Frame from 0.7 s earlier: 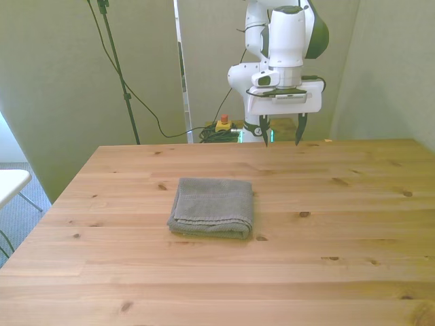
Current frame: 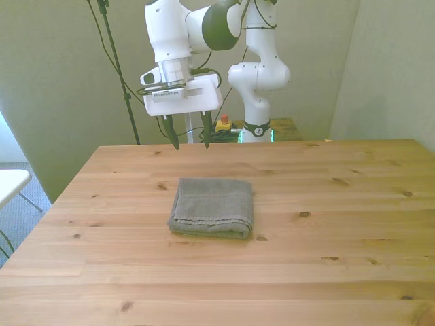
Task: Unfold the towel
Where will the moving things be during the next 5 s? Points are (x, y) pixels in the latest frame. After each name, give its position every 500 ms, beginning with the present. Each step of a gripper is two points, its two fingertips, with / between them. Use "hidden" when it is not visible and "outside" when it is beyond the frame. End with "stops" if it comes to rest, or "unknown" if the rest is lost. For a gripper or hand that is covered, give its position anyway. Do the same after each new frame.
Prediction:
gray towel: (211, 208) (211, 208) (211, 208) (211, 208) (212, 208) (212, 208) (221, 206) (235, 204) (253, 205) (257, 211) (257, 211)
gripper: (179, 147)/(205, 145) (156, 171)/(180, 173) (171, 179)/(194, 176) (174, 184)/(197, 180) (181, 185)/(196, 182) (186, 183)/(191, 182) (218, 161)/(218, 161) (281, 150)/(281, 150) (290, 156)/(290, 156) (293, 160)/(297, 152) (278, 170)/(300, 155)

